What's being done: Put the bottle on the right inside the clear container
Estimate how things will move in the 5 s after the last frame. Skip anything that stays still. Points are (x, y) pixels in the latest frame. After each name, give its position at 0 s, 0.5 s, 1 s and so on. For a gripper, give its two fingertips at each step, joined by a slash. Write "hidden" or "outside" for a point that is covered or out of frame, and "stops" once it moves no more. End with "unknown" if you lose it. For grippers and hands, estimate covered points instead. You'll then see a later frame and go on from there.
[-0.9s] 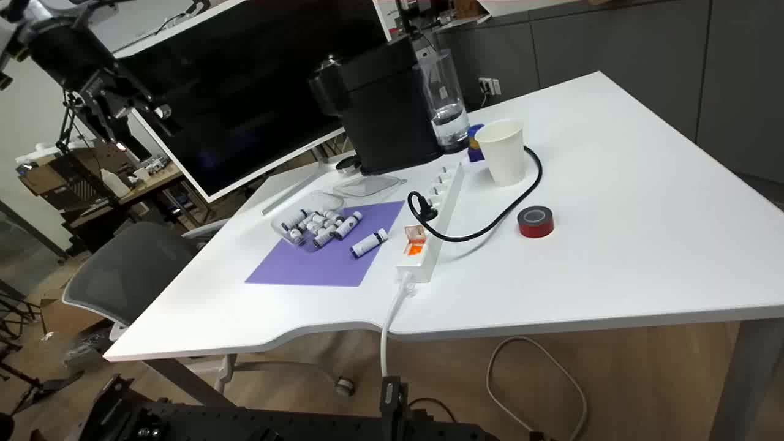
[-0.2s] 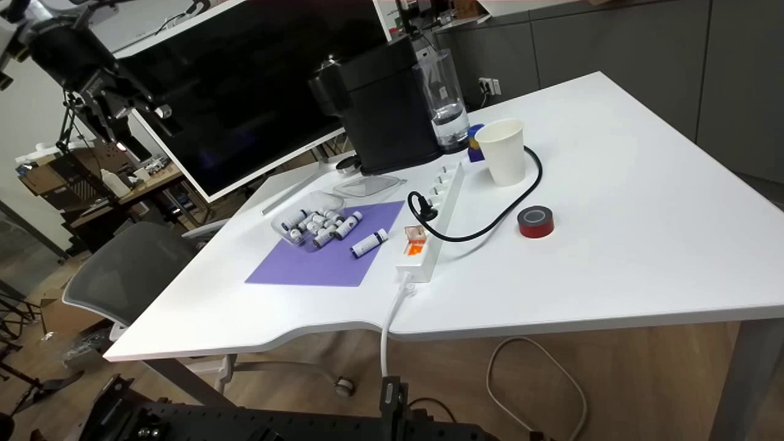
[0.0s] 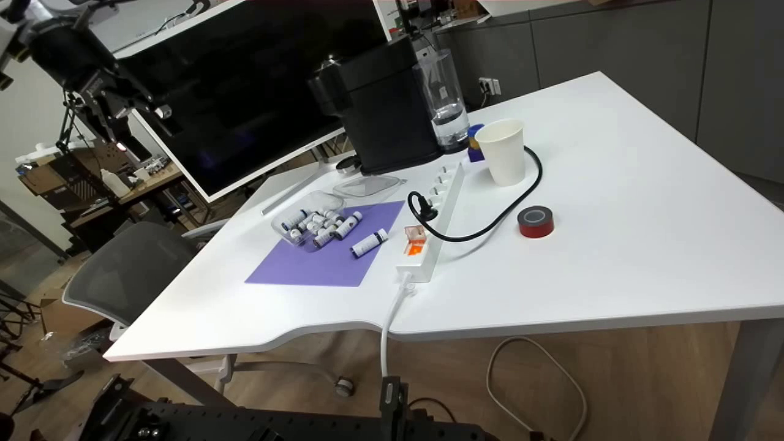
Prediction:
small white bottle with dark cap: (369, 244) (369, 244) (369, 244) (369, 244) (369, 244) (369, 244) (369, 244) (369, 243) (359, 222) (328, 190) (318, 194)
gripper: (178, 133)/(148, 157) (238, 142)/(210, 152) (314, 186)/(289, 177) (335, 212)/(312, 199) (344, 237)/(324, 220) (368, 251)/(349, 232) (380, 252)/(362, 236) (378, 248)/(371, 241) (372, 224)/(366, 219) (335, 184)/(327, 183) (316, 180)/(308, 180)

